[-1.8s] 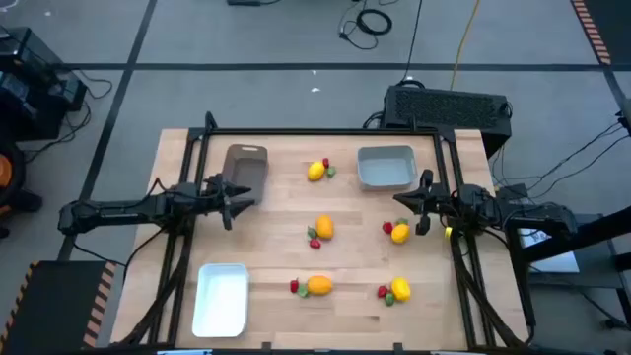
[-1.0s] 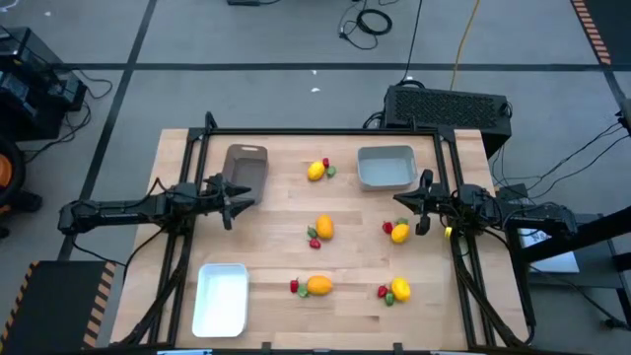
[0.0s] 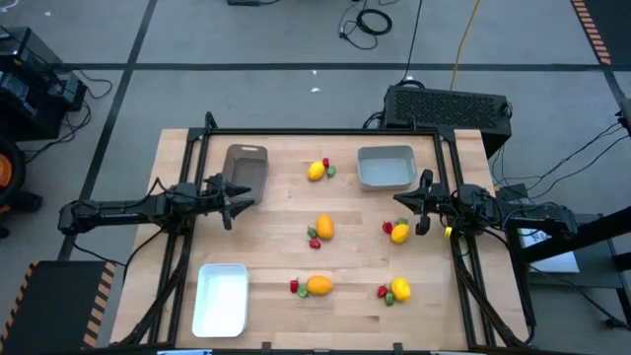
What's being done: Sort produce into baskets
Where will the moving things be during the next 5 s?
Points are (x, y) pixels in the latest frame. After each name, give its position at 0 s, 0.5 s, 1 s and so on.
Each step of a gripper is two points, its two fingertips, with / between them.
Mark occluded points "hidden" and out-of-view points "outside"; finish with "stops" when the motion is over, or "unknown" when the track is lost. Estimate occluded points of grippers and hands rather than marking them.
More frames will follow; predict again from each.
robot's left gripper: (252, 191)/(255, 203) (252, 191)/(255, 203) (252, 191)/(255, 203) (252, 191)/(255, 203) (252, 191)/(255, 203) (252, 191)/(255, 203) (252, 190)/(255, 202) (252, 186)/(254, 197) (258, 178)/(261, 190) (300, 160)/(307, 173) (317, 150)/(326, 161)
robot's right gripper: (393, 197)/(393, 197) (393, 197)/(393, 197) (393, 197)/(393, 197) (393, 197)/(393, 197) (393, 197)/(393, 197) (393, 197)/(393, 197) (393, 196)/(393, 196) (395, 193)/(395, 193) (403, 184)/(403, 182) (390, 171)/(394, 161) (377, 182)/(382, 166)

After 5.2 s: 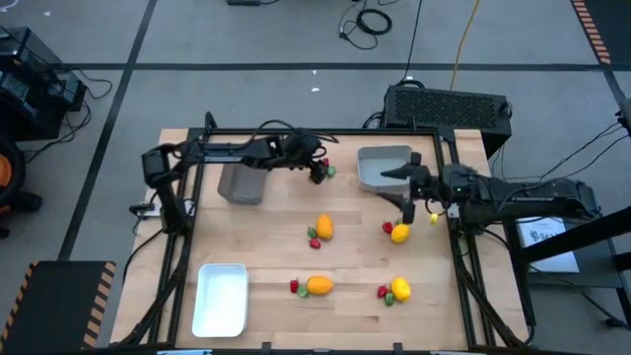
yellow lemon: (315, 171) (315, 171) (315, 171) (316, 170) (314, 168) (299, 155) (259, 162) (245, 166) (244, 167) (242, 168) (240, 171)
robot's left gripper: (315, 152)/(326, 164) (311, 154)/(323, 166) (313, 157)/(325, 170) (314, 162)/(325, 176) (314, 165)/(322, 175) (294, 149)/(303, 162) (252, 155)/(262, 168) (242, 160)/(253, 169) stops
robot's right gripper: (376, 194)/(379, 176) (366, 214)/(368, 195) (364, 211)/(367, 192) (364, 208)/(366, 189) (364, 207)/(366, 188) (363, 210)/(365, 191) stops

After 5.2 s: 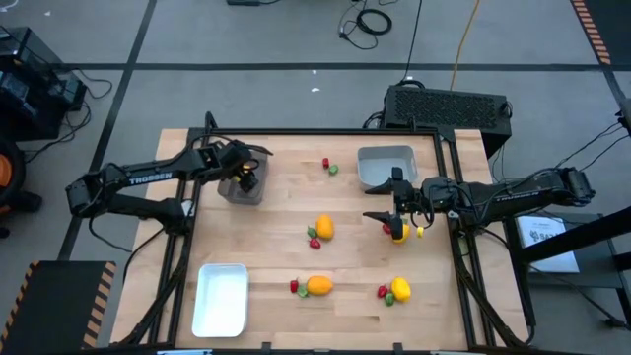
robot's left gripper: (239, 157)/(253, 172) (259, 161)/(269, 177) (296, 207)/(296, 229) (324, 230)/(321, 254) (332, 259)/(324, 282) (325, 266)/(321, 290) (326, 271)/(322, 294) (324, 271)/(321, 294) (323, 274)/(320, 293) stops

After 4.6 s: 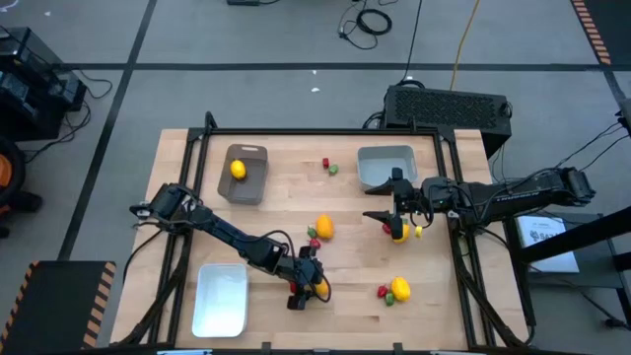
orange mango: (317, 287) (317, 287) (313, 279) (311, 272) hidden (252, 156) (258, 155) (263, 152) (261, 157) (252, 175) (252, 183)
robot's left gripper: (322, 278)/(318, 295) (322, 278)/(318, 295) (322, 278)/(318, 295) (315, 247)/(312, 264) (255, 162)/(262, 176) (247, 153)/(258, 162) (253, 155)/(265, 165) (259, 150)/(271, 160) (258, 153)/(270, 163) (253, 150)/(268, 162) (294, 168)/(303, 184)
robot's right gripper: (363, 213)/(364, 194) (363, 213)/(364, 194) (363, 213)/(364, 194) (363, 213)/(364, 194) (363, 213)/(364, 194) (361, 196)/(364, 174) (364, 207)/(367, 187) (364, 201)/(369, 181) stops

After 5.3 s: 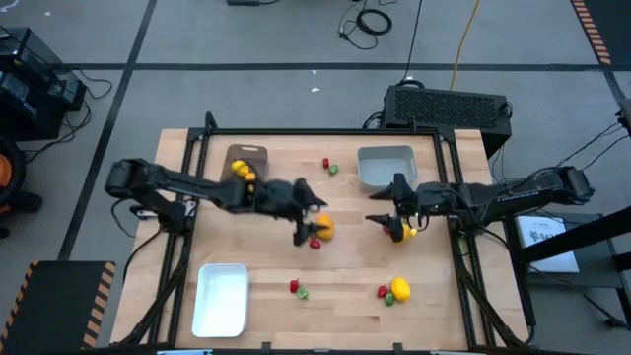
robot's left gripper: (328, 205)/(330, 228) (348, 237)/(348, 262) (363, 248)/(362, 274) (379, 248)/(380, 273) (389, 235)/(393, 258) (384, 227)/(389, 249) (376, 228)/(380, 250) (373, 230)/(378, 252) (350, 211)/(354, 234) (335, 209)/(339, 231) (332, 204)/(335, 226)
robot's right gripper: (365, 217)/(368, 199) (370, 240)/(370, 222) (378, 236)/(382, 218) (388, 227)/(396, 211) (393, 216)/(402, 201) (410, 212)/(425, 204) (398, 226)/(412, 217) (396, 226)/(412, 218) (396, 230)/(411, 221) stops

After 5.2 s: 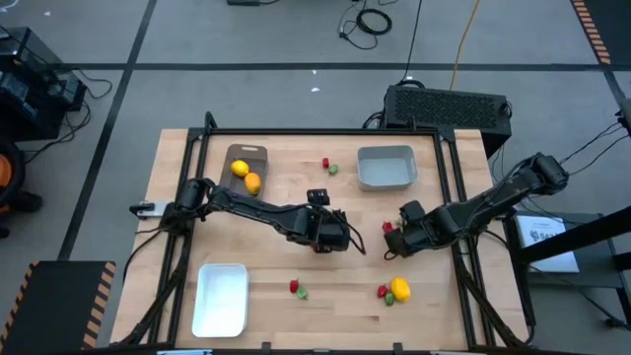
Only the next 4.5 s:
yellow lemon: hidden hidden (405, 237) hidden hidden hidden hidden (402, 237) (396, 238) (370, 251)
robot's left gripper: (328, 201)/(331, 223) (323, 199)/(325, 221) (334, 212)/(335, 236) (334, 213)/(335, 237) (334, 213)/(335, 237) (330, 213)/(331, 237) (324, 209)/(324, 233) (285, 179)/(292, 202) (297, 205)/(300, 229) (327, 245)/(320, 271)
robot's right gripper: (396, 237)/(413, 230) (400, 236)/(418, 233) (401, 239)/(420, 237) (403, 235)/(422, 233) (401, 232)/(420, 229) (401, 232)/(419, 230) (398, 235)/(416, 232) (398, 235)/(413, 231) (393, 241)/(407, 235) (358, 257)/(366, 245)

